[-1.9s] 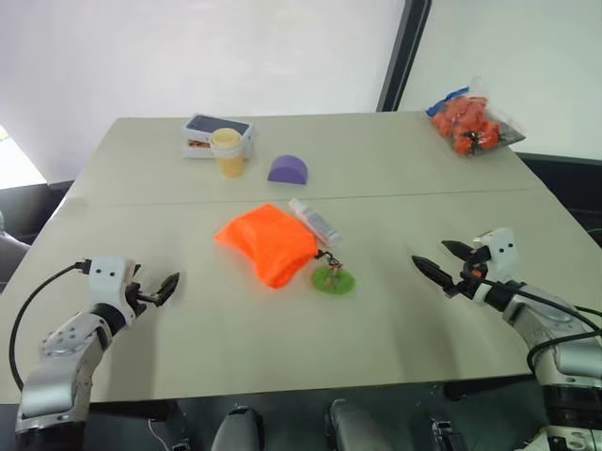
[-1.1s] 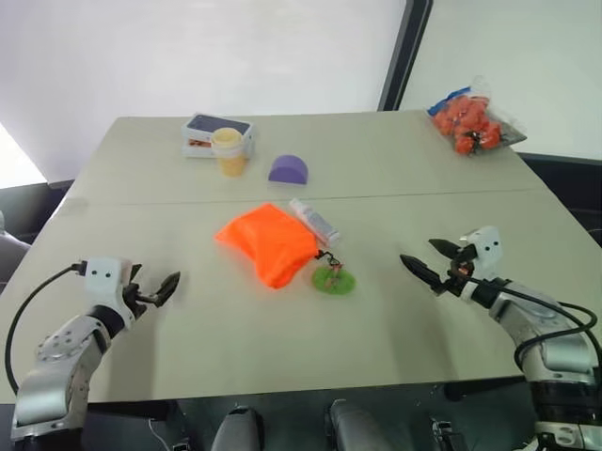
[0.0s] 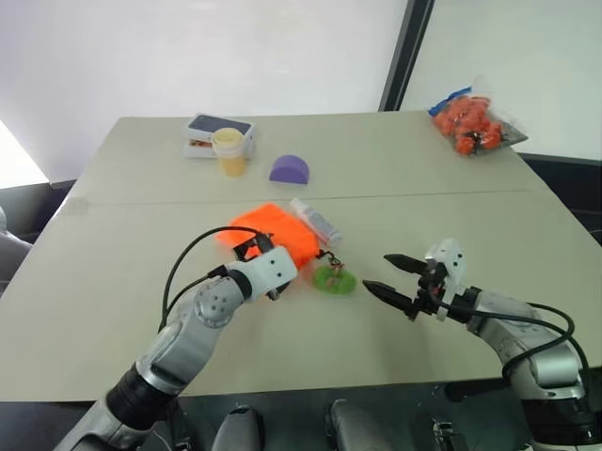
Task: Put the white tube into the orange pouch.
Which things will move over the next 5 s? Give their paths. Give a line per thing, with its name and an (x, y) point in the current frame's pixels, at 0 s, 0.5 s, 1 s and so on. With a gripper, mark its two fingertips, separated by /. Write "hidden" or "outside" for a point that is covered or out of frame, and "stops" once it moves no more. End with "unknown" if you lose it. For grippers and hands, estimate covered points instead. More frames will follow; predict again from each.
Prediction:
white tube: (317, 223) (315, 223) (314, 222) (314, 222) (313, 222) (315, 244) (317, 274) (311, 264) (302, 258) hidden hidden
green fuzzy ring: (333, 280) (333, 280) (332, 280) (331, 279) (329, 278) (327, 278) (323, 277) stops
left gripper: (295, 268)/(273, 234) (285, 258)/(276, 246) (277, 253)/(273, 249) (270, 250)/(267, 246) (264, 246)/(261, 243) (270, 245)/(265, 241) (276, 243)/(272, 238) (276, 241)/(272, 237) (283, 244)/(279, 240) (292, 256)/(288, 251) (292, 262)/(288, 257)
right gripper: (362, 280)/(383, 256) (358, 278)/(380, 253) (348, 267)/(369, 246) (332, 251)/(351, 239) (316, 236)/(334, 231) (327, 262)/(339, 255) (338, 297)/(350, 284) (327, 285)/(341, 273) (315, 278)/(330, 267) (294, 260)/(305, 252) (285, 253)/(296, 242)

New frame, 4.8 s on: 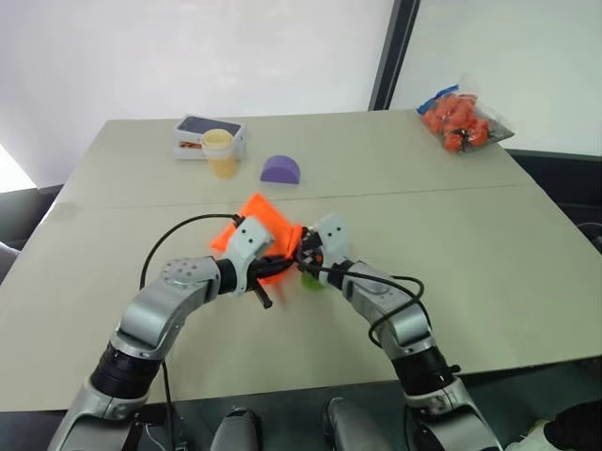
green fuzzy ring: (322, 275) (322, 271) (323, 266) (328, 262) (340, 252) (348, 237) (342, 226) (336, 215) (334, 210) (333, 210) (339, 209)
left gripper: (294, 262)/(291, 257) (288, 261)/(284, 257) (281, 260)/(277, 256) (284, 264)/(271, 252) (293, 261)/(267, 237) (296, 246)/(271, 222) (306, 244)/(279, 218) (316, 243)/(288, 214) (329, 240)/(299, 213) (342, 239)/(309, 215) (322, 241)/(317, 234)
right gripper: (280, 248)/(289, 240) (292, 261)/(306, 245) (305, 274)/(322, 251) (321, 269)/(333, 256) (340, 256)/(345, 251) (350, 240)/(354, 236) (346, 229)/(349, 223) (341, 217)/(345, 211) (339, 212)/(343, 206) (338, 210)/(341, 206) (345, 207)/(348, 202)

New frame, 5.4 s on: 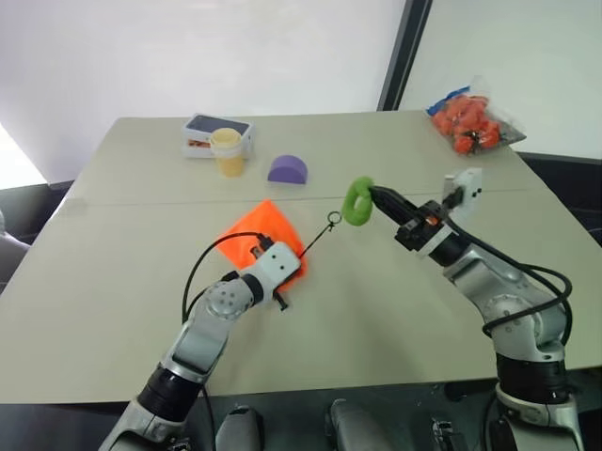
green fuzzy ring: (358, 201) (321, 254) (322, 254) (322, 254) (321, 254) (319, 254) (333, 247) (357, 210) (362, 177) (355, 170) (348, 169)
left gripper: (301, 268)/(296, 262) (291, 272)/(286, 267) (298, 248)/(280, 234) (250, 239)/(222, 225) (225, 251)/(199, 237) (238, 260)/(214, 242) (244, 263)/(221, 243) (268, 257)/(245, 231) (301, 253)/(277, 218) (323, 255)/(296, 220) (335, 259)/(304, 227)
right gripper: (369, 191)/(372, 186) (386, 183)/(388, 179) (363, 213)/(381, 204) (366, 253)/(391, 234) (355, 259)/(381, 239) (326, 255)/(352, 241) (334, 248)/(348, 240) (363, 211)/(368, 207) (368, 179)/(372, 175) (361, 172)/(365, 167) (355, 171)/(358, 166)

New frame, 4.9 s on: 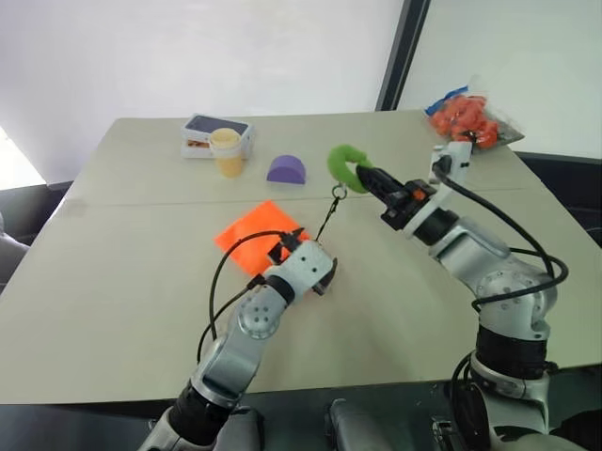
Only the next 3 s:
green fuzzy ring: (350, 168) (340, 172) (336, 175) (340, 174) (349, 184) (355, 211) (360, 237)
left gripper: (337, 258)/(305, 227) (330, 260)/(299, 225) (332, 257)/(302, 224) (312, 250)/(305, 243) (302, 260)/(293, 251) (302, 267)/(283, 249) (302, 274)/(274, 246)
right gripper: (357, 170)/(360, 165) (347, 173)/(351, 168) (342, 176)/(346, 171) (347, 174)/(351, 169) (354, 181)/(361, 176) (356, 203)/(369, 196) (357, 225)/(377, 215)

